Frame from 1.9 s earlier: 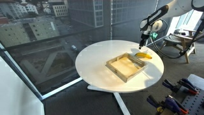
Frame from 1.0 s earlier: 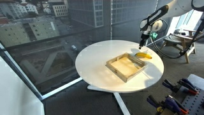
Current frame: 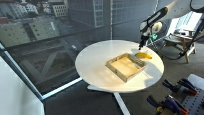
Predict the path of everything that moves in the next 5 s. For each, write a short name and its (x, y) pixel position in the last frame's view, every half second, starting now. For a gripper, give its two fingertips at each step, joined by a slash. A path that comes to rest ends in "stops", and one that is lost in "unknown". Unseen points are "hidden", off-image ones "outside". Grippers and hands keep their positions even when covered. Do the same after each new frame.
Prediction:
gripper: (142, 47)/(140, 50) (142, 48)/(139, 50) (142, 49)/(140, 51) (144, 49)/(141, 51) (144, 49)/(142, 51) (144, 50)/(142, 53) (144, 51)/(142, 54) stops

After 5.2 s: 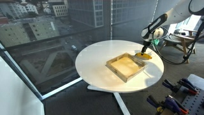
yellow banana: (143, 55) (143, 55) (143, 55) (143, 55) (143, 55) (143, 55) (143, 55) (143, 53) (143, 51) (143, 50) (143, 48)
gripper: (144, 52)/(142, 55) (145, 53)/(142, 56) (145, 53)/(142, 56) (145, 53)/(143, 56) (145, 53)/(143, 56) (144, 55)/(143, 56) (144, 55)/(143, 56) (144, 53)/(143, 54) (144, 51)/(143, 52) (144, 49)/(143, 51) (144, 48)/(143, 49)

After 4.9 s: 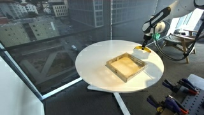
yellow banana: (143, 49) (144, 48) (145, 47) (146, 46) (147, 43) (148, 39) (146, 39) (144, 39) (143, 40) (143, 41) (144, 43)
gripper: (144, 48)/(143, 50) (145, 48)/(144, 49) (145, 47)/(144, 48) (146, 46)/(145, 47) (148, 42)/(147, 43) (149, 38)/(148, 39) (148, 38)/(147, 39) (145, 39)/(144, 40) (143, 39)/(142, 40) (142, 40)/(142, 41) (144, 42)/(144, 43)

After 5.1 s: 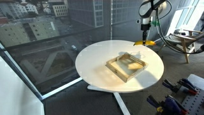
yellow banana: (145, 43) (146, 44) (146, 44) (146, 44) (146, 44) (145, 44) (141, 43) (138, 43) (136, 44) (135, 46) (134, 49)
gripper: (145, 43)/(144, 44) (145, 43)/(145, 45) (146, 43)/(145, 45) (146, 43)/(145, 45) (146, 43)/(145, 45) (145, 43)/(145, 45) (141, 42)/(141, 44) (137, 42)/(138, 44) (135, 43)/(136, 45) (135, 46)/(135, 47) (133, 49)/(134, 50)

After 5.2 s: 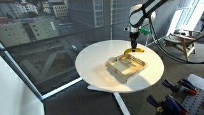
yellow banana: (134, 51) (133, 53) (133, 55) (133, 57) (133, 58) (131, 62) (129, 62) stops
gripper: (133, 50)/(134, 52) (132, 52)/(133, 54) (132, 54)/(133, 56) (132, 56)/(133, 58) (132, 57)/(133, 59) (132, 57)/(134, 59) (132, 55)/(134, 59) (132, 54)/(134, 59) (131, 49)/(133, 53) (133, 45)/(134, 49) (134, 42)/(134, 46)

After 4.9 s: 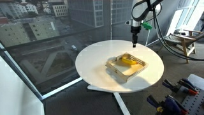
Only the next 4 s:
gripper: (134, 43)/(134, 47) (136, 40)/(135, 44) (138, 39)/(135, 42) (138, 39)/(133, 41) stops

